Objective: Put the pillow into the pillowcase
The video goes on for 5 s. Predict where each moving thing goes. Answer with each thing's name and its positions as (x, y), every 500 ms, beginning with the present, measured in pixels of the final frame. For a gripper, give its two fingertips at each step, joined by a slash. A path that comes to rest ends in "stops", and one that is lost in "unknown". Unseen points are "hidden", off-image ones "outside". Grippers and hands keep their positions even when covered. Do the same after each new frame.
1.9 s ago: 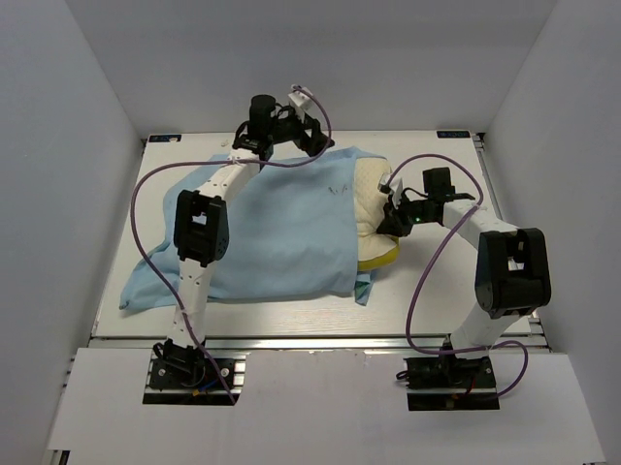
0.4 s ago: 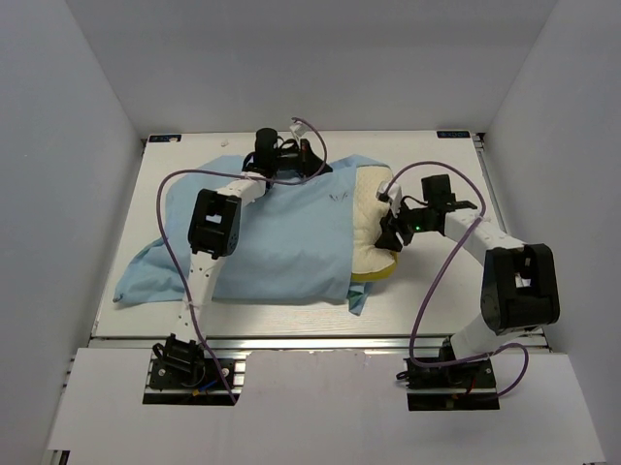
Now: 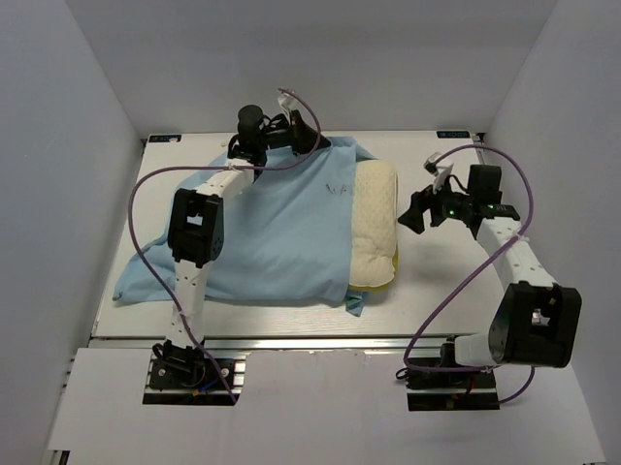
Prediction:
cream pillow with yellow edge: (296, 226) (298, 225) (302, 206) (304, 195) (300, 198) (293, 200) (292, 201) (293, 202) (288, 195) (280, 177) (280, 161)
blue and green pillowcase: (255, 228) (258, 218) (261, 203) (272, 203) (278, 204) (278, 195) (280, 192) (281, 193) (278, 188) (274, 172) (280, 156)
robot's left gripper: (331, 144)/(331, 144) (333, 121)/(333, 121) (344, 109)/(344, 109) (381, 92)/(381, 92) (378, 102)/(378, 102) (390, 110)/(390, 110) (377, 119)/(377, 119) (375, 112)/(375, 112) (375, 113)/(375, 113) (376, 106)/(376, 106) (386, 122)/(386, 122)
robot's right gripper: (397, 219)/(416, 204) (380, 193)/(398, 186) (370, 186)/(382, 171) (367, 148)/(370, 142) (343, 181)/(340, 177) (342, 182)/(344, 167) (373, 202)/(393, 178) (370, 262)/(385, 250) (347, 264)/(353, 261) (327, 206)/(330, 204) (333, 200)/(336, 199)

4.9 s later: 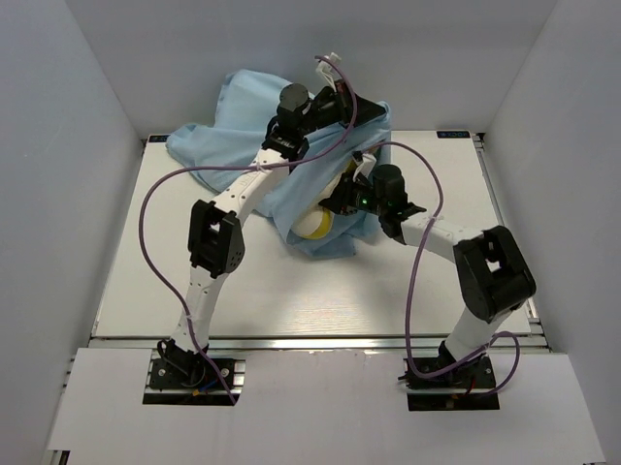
cream pillow with yellow edge: (278, 162) (285, 158) (276, 176) (274, 180) (273, 180) (272, 177) hidden hidden hidden hidden (259, 192)
blue and green pillowcase: (280, 158) (279, 151) (267, 176) (264, 181) (264, 181) (264, 179) (263, 188) (263, 196) stops
robot's left gripper: (386, 110)/(386, 110) (361, 135)/(384, 143) (308, 182)/(337, 199) (288, 232)/(318, 244) (296, 239)/(310, 243) (316, 225)/(316, 225) (345, 240)/(345, 240) (342, 243)/(368, 258) (332, 224)/(357, 242) (324, 205)/(337, 215) (313, 206)/(323, 211)
robot's right gripper: (321, 199)/(324, 198) (344, 206)/(348, 206) (345, 200)/(349, 199) (343, 201)/(346, 201) (341, 204)/(344, 203) (337, 197)/(340, 197) (313, 201)/(315, 201) (339, 237)/(348, 235) (367, 220)/(382, 218) (365, 204)/(380, 205) (355, 198)/(368, 202)

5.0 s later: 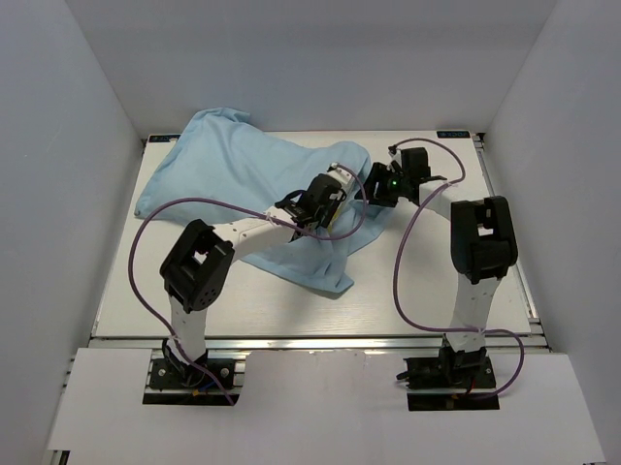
robot's left gripper: (313, 205)/(324, 211) (312, 206)/(321, 210) (311, 206)/(319, 210) (314, 208)/(323, 212) (320, 215)/(339, 226) (291, 190)/(316, 201) (288, 242)/(311, 252) (287, 244)/(311, 252) (287, 243)/(311, 251) (280, 243)/(305, 250) (278, 241)/(303, 248)
robot's right gripper: (356, 197)/(369, 201) (351, 204)/(358, 209) (375, 211)/(375, 211) (397, 191)/(397, 191) (336, 187)/(336, 187) (388, 185)/(395, 185) (342, 245)/(357, 225) (341, 269)/(355, 247) (341, 262)/(337, 240) (336, 252)/(332, 236) (348, 252)/(348, 248)

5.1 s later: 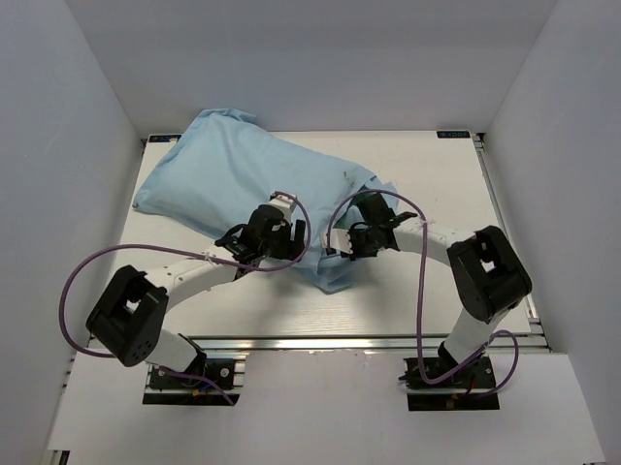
cream pillow with yellow edge: hidden (259, 194) (262, 199) hidden hidden (272, 221) (272, 221) (272, 221) (276, 223) hidden hidden
blue and green pillowcase: (264, 196) (262, 196) (268, 201) (266, 207) (272, 221) (278, 226) (278, 226) (278, 226) (282, 228) (289, 232) (288, 232)
robot's left gripper: (278, 240)/(303, 247) (280, 240)/(305, 246) (290, 220)/(313, 224) (300, 233)/(316, 237) (297, 251)/(315, 259) (291, 243)/(312, 253) (329, 246)/(349, 262) (325, 249)/(335, 257) (342, 236)/(342, 236) (358, 291)/(369, 304) (325, 242)/(347, 262)
robot's right gripper: (352, 253)/(351, 250) (351, 246)/(351, 246) (344, 270)/(344, 270) (330, 229)/(330, 229) (333, 264)/(332, 258) (377, 237)/(384, 222) (379, 240)/(390, 233) (369, 229)/(377, 229) (381, 211)/(383, 212) (396, 225)/(409, 208) (399, 256)/(406, 227)

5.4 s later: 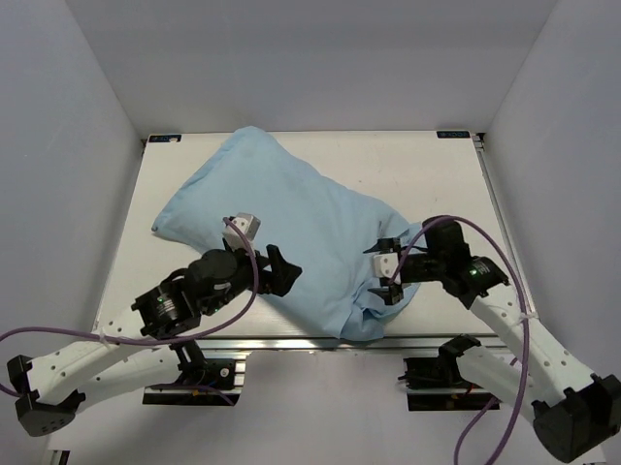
blue and green pillowcase: (288, 232) (288, 232) (284, 226) (276, 201) (348, 178) (367, 209) (368, 222) (371, 223) stops
robot's left gripper: (271, 259)/(300, 267) (246, 271)/(274, 271) (239, 276)/(266, 274) (228, 277)/(253, 275) (232, 253)/(255, 260) (253, 246)/(279, 256) (260, 241)/(292, 248) (249, 211)/(280, 210) (260, 216)/(287, 215) (271, 209)/(279, 209) (260, 209)/(283, 207)
robot's right gripper: (366, 288)/(363, 253) (336, 304)/(327, 272) (330, 291)/(321, 266) (322, 241)/(322, 240) (418, 99)/(419, 99) (432, 179)/(453, 179) (471, 131)/(506, 116) (439, 205)/(464, 198) (450, 209)/(462, 203) (499, 194)/(512, 189) (489, 181)/(524, 168)

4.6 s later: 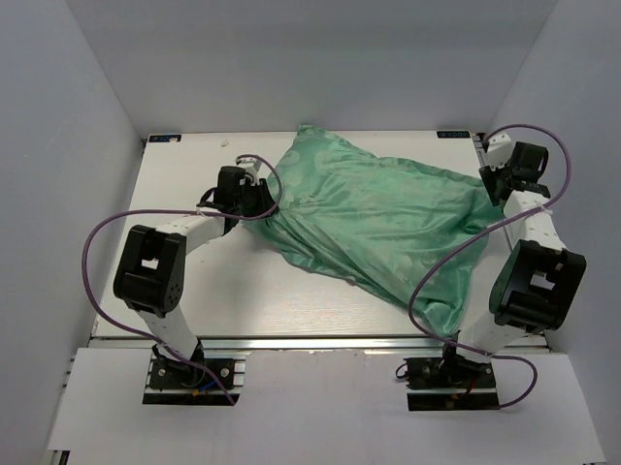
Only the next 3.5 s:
blue and green pillowcase: (375, 221) (373, 221) (373, 221) (374, 222) (355, 226) (284, 205) (288, 196) (288, 196)
robot's left gripper: (271, 209)/(278, 208) (259, 208)/(282, 207) (253, 184)/(277, 182) (264, 203)/(279, 195) (286, 219)/(286, 219) (184, 212)/(184, 212) (191, 229)/(206, 212) (172, 186)/(198, 179)
robot's right gripper: (500, 194)/(521, 186) (484, 181)/(520, 167) (452, 212)/(481, 199) (446, 225)/(474, 211) (445, 227)/(473, 214) (442, 231)/(470, 218) (437, 238)/(465, 224) (428, 240)/(453, 229)

